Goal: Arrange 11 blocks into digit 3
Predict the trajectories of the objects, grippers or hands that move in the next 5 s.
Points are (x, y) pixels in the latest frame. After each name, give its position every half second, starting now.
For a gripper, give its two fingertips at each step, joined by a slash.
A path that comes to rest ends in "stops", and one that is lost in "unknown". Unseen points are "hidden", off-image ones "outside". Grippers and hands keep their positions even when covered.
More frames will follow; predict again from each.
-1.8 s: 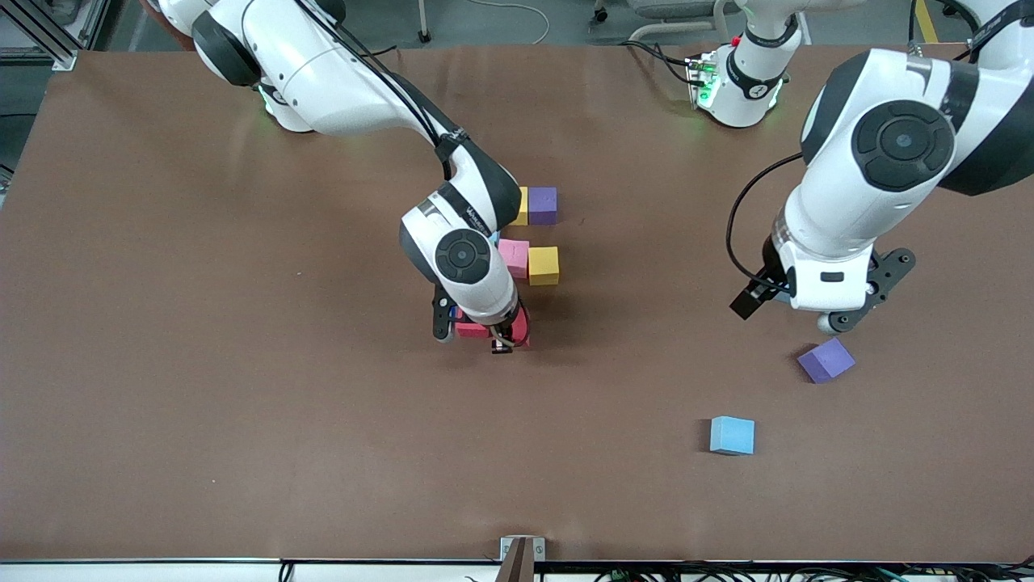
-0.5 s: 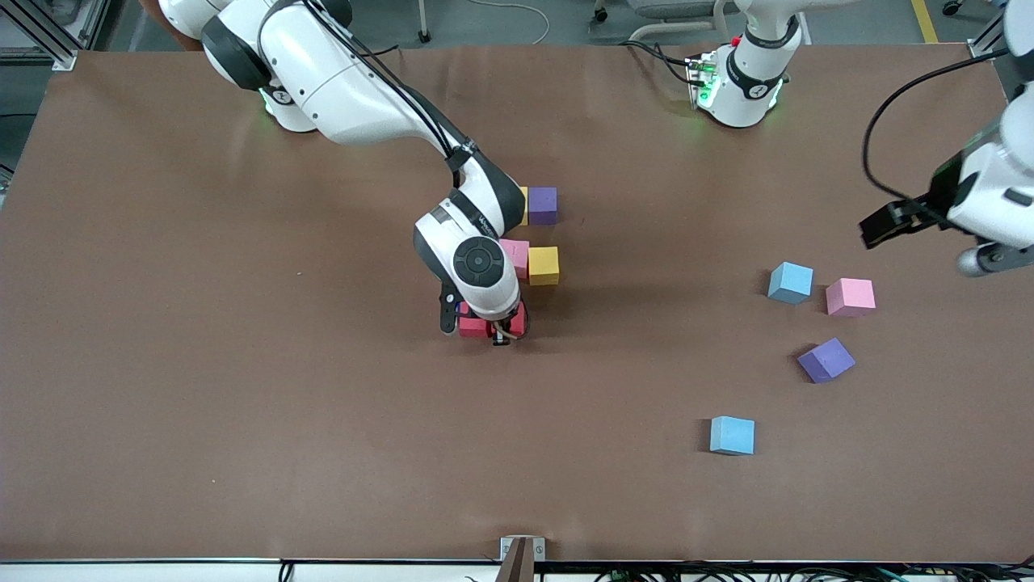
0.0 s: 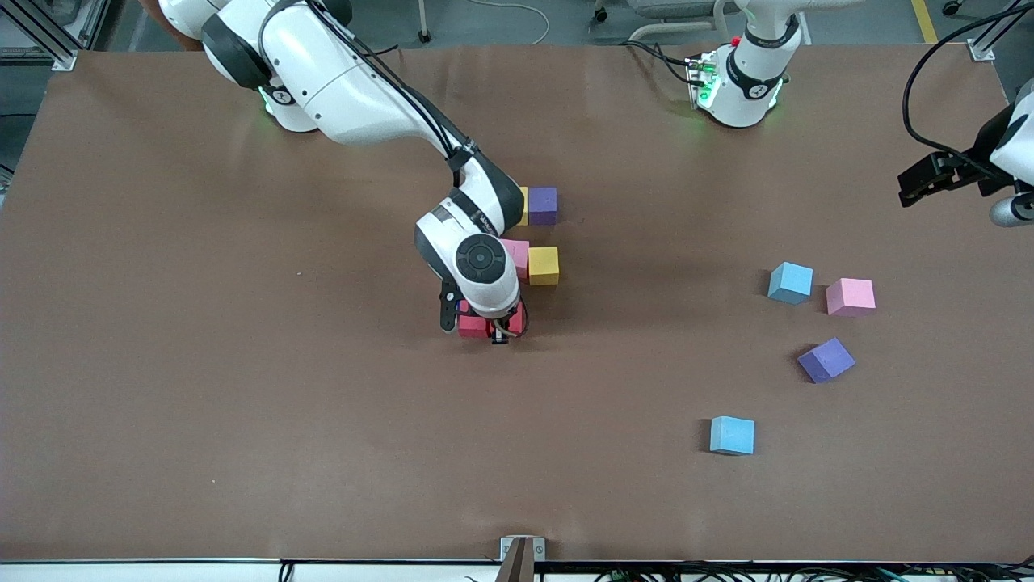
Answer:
robot's left gripper: (905, 202)/(978, 192) (896, 196)/(967, 187) (881, 204)/(950, 197) stops

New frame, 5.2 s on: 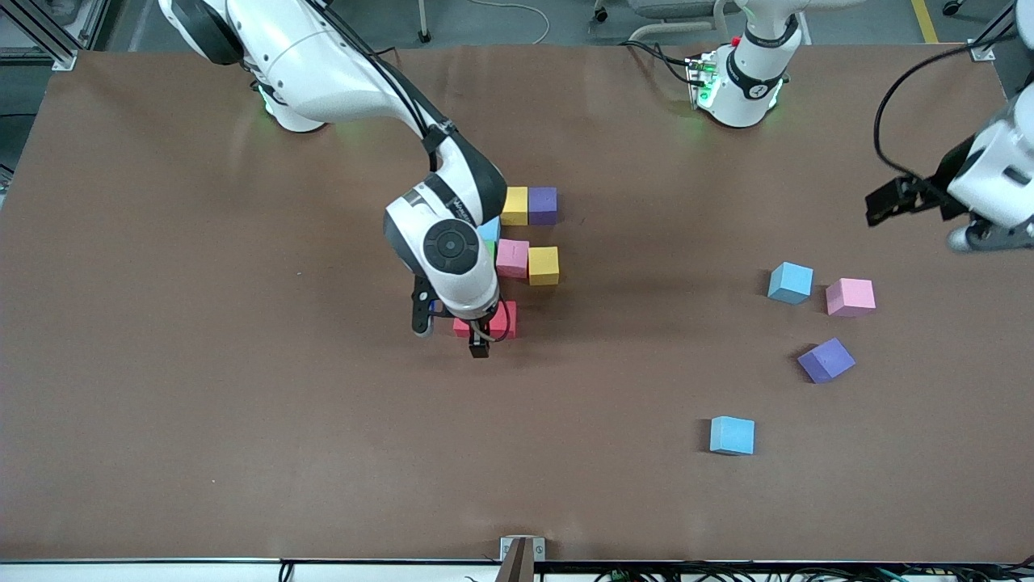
light blue block: (732, 435) (732, 435) (732, 435) (732, 435) (732, 435) (732, 435) (733, 432) (734, 418) (702, 378) (629, 332) (580, 322)
robot's left gripper: (872, 221)/(940, 215) (781, 331)/(838, 332) (747, 402)/(798, 404) (732, 424)/(780, 427) (724, 433)/(770, 436) (718, 445)/(763, 448) (715, 445)/(750, 446) (729, 430)/(756, 429) (697, 399)/(720, 385) (628, 350)/(643, 327) (588, 339)/(591, 313)
robot's right gripper: (484, 301)/(484, 345) (395, 312)/(411, 358) (288, 313)/(325, 346) (148, 296)/(203, 305) (68, 281)/(128, 287) (97, 271)/(158, 279) (96, 271)/(159, 278) (103, 270)/(166, 276) (117, 267)/(181, 272) (70, 266)/(134, 269) (60, 252)/(126, 256)

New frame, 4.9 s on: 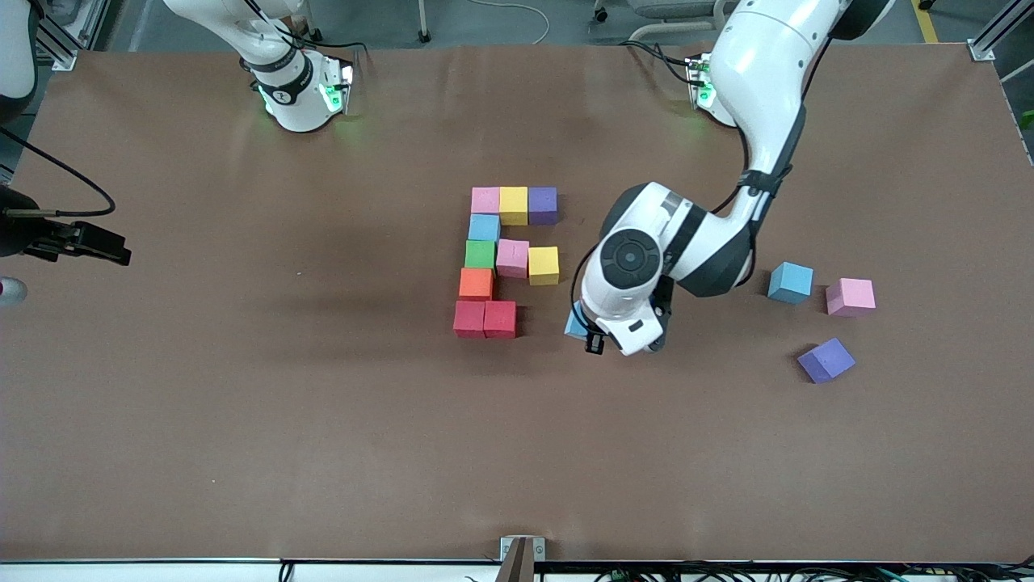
light blue block: (585, 322) (561, 322) (550, 320) (540, 318) (536, 319) stops
robot's left gripper: (591, 339)/(596, 313) (565, 333)/(565, 309) (556, 333)/(554, 309) (549, 329)/(547, 306) (544, 329)/(542, 307) (539, 332)/(537, 309) (539, 341)/(537, 303) (528, 343)/(533, 301) (606, 335)/(630, 289) (751, 305)/(799, 269) (861, 233)/(928, 215)
robot's right gripper: (61, 255)/(127, 258) (41, 217)/(108, 222) (37, 191)/(105, 194) (31, 185)/(99, 189) (35, 185)/(104, 184) (40, 182)/(108, 181) stops

